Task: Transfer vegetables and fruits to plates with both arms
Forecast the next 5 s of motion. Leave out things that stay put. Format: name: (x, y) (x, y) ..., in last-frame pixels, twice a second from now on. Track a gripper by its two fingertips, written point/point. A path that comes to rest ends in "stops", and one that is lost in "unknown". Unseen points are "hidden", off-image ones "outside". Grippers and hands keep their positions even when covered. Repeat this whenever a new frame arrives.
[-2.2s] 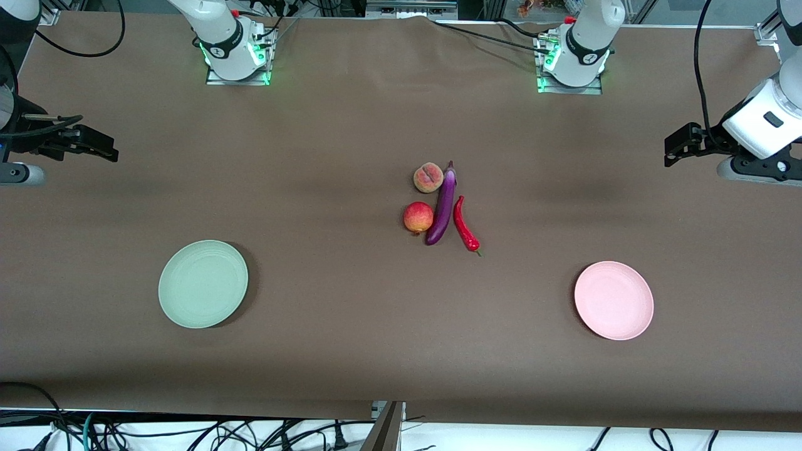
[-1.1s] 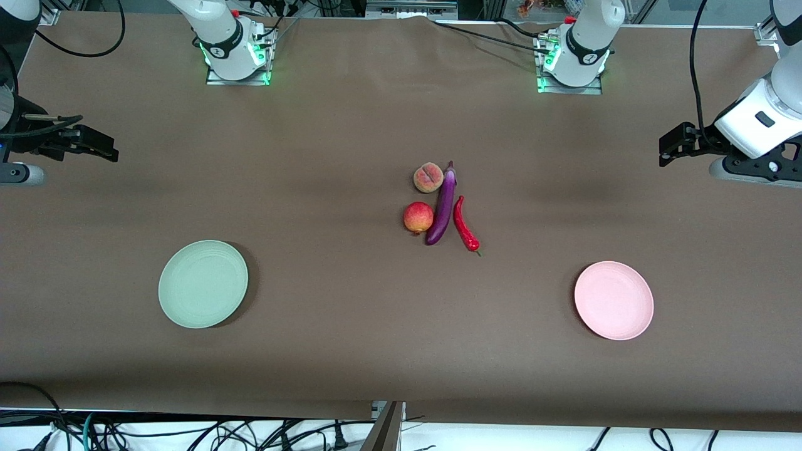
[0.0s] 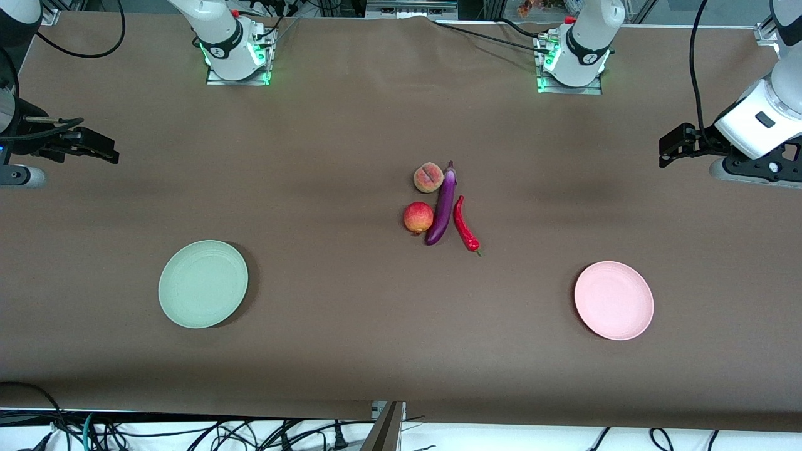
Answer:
red chili pepper: (465, 227) (465, 227) (465, 227) (465, 227) (465, 227) (465, 227) (465, 227) (467, 226) (469, 224) hidden (634, 287)
robot's left gripper: (662, 163)/(714, 169) (662, 163)/(714, 170) (661, 164)/(713, 170) (630, 175)/(678, 183) (559, 205)/(600, 211) (491, 228)/(527, 223) (461, 244)/(491, 234) (456, 240)/(469, 236) (483, 245)/(492, 242) (553, 259)/(564, 259) (622, 279)/(633, 281)
robot's right gripper: (65, 158)/(114, 159) (66, 158)/(115, 160) (66, 159)/(115, 160) (66, 159)/(115, 160) (78, 169)/(125, 170) (113, 192)/(156, 192) (218, 218)/(257, 221) (288, 212)/(325, 217) (352, 200)/(387, 206) (403, 194)/(435, 199) (409, 190)/(441, 194)

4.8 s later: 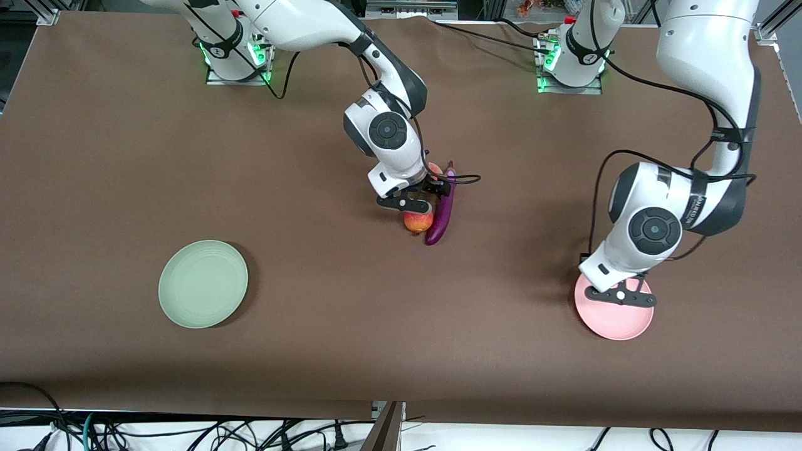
pale pink peach: (429, 178) (429, 178) hidden hidden hidden (331, 194) (234, 231) (181, 261) (182, 269) stops
purple eggplant: (444, 205) (444, 205) (444, 205) (444, 205) (444, 205) (444, 205) (444, 205) (444, 205) (446, 206) (449, 208) (495, 229)
red chili pepper: hidden (628, 292) (617, 299) (611, 299) stops
robot's left gripper: (600, 270)/(611, 271) (629, 300)/(640, 303) (607, 303)/(617, 306) (597, 301)/(612, 305) (586, 301)/(623, 313) (570, 280)/(608, 292) (523, 249)/(560, 260) (454, 208)/(487, 222) (432, 179)/(459, 196) (446, 187)/(460, 194) (492, 214)/(504, 217)
robot's right gripper: (408, 191)/(439, 196) (413, 186)/(444, 190) (413, 183)/(445, 187) (414, 181)/(444, 184) (412, 183)/(439, 186) (340, 196)/(371, 199) (191, 247)/(221, 243) (167, 275)/(195, 270) (163, 282)/(196, 277) (160, 288)/(197, 281) (247, 265)/(282, 269)

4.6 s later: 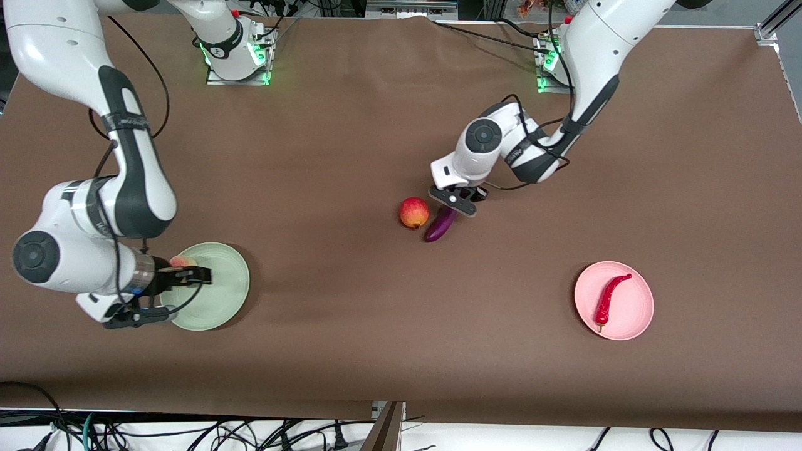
red pomegranate: (415, 213) (416, 212) (418, 212) (420, 215) (421, 217) (419, 217) (350, 237) (282, 257) (213, 277) (216, 276) (215, 270)
purple eggplant: (450, 208) (506, 235) (568, 262) (631, 285) (633, 302) stops
robot's left gripper: (452, 192)/(464, 198) (501, 215)/(513, 219) (563, 235)/(578, 238) (631, 258)/(645, 263) (636, 280)/(650, 286) (632, 283)/(654, 291) (637, 283)/(680, 298) (662, 257)/(714, 267) (692, 219)/(748, 225) (679, 196)/(733, 201) (675, 190)/(727, 195)
robot's right gripper: (173, 286)/(209, 280) (272, 256)/(307, 261) (379, 220)/(412, 227) (394, 210)/(428, 212) (399, 208)/(432, 209) (403, 211)/(434, 210) (394, 225)/(422, 226) (289, 262)/(320, 263) (194, 272)/(224, 272) (199, 273)/(230, 272) (166, 283)/(205, 281)

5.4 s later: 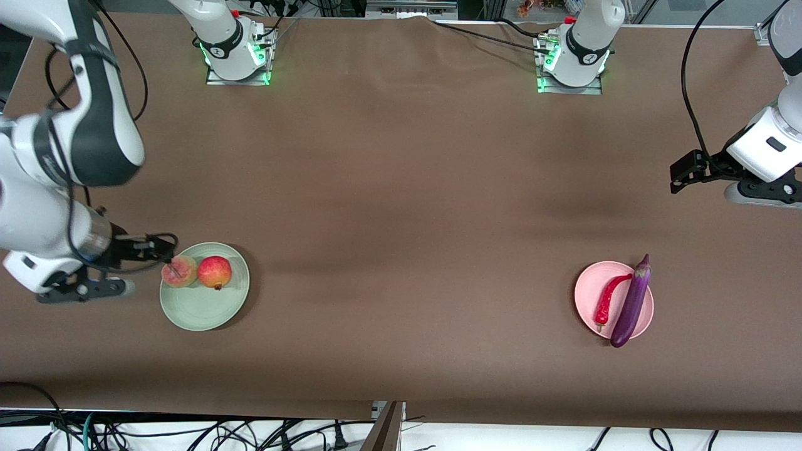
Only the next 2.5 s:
robot's right gripper: (119, 262)/(166, 257) (87, 198)/(138, 195) (79, 162)/(131, 160) (77, 161)/(127, 157) (58, 158)/(111, 154) (60, 159)/(114, 155)

